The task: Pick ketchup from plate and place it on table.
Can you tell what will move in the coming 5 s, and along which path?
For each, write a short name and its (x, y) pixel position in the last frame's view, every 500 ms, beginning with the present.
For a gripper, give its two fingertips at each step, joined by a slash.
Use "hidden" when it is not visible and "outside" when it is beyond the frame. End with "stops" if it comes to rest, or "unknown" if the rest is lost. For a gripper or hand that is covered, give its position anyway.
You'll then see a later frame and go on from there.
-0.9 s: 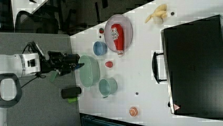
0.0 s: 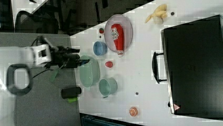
red ketchup bottle: (118, 39) (118, 39) (118, 39) (118, 39) (118, 39) (117, 38) (117, 37) (109, 37) (89, 36) (100, 47) (117, 61)
black robot gripper: (90, 61)/(80, 51) (105, 55)/(99, 50) (115, 49)/(111, 47) (119, 44)/(115, 42) (122, 38)/(118, 37) (123, 38)/(118, 36) (123, 37)/(119, 36) (115, 37)/(111, 36) (96, 37)/(92, 36) (106, 49)/(103, 47) (122, 63)/(119, 62)

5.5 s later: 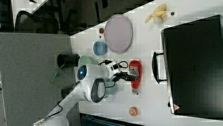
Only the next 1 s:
black robot gripper: (138, 78)/(135, 77) (113, 78)/(107, 72) (88, 79)/(79, 67)

